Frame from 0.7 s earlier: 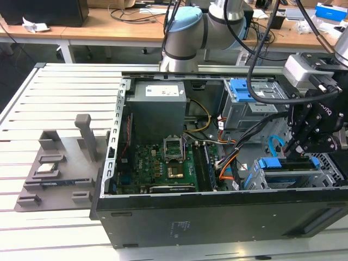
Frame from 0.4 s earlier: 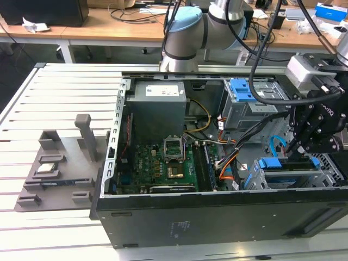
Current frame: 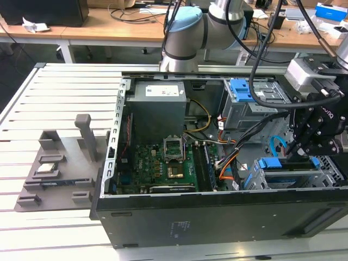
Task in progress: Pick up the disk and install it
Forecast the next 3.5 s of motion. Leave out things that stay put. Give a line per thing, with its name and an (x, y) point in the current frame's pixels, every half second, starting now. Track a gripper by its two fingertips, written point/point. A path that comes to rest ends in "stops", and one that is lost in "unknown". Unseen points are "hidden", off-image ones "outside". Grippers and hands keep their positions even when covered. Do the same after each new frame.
black robot gripper: (289, 158)/(293, 160) (288, 159)/(292, 161) (289, 157)/(293, 160) (291, 153)/(295, 155) (293, 148)/(297, 150) (295, 143)/(299, 145) (297, 141)/(301, 143) (299, 139)/(303, 142)

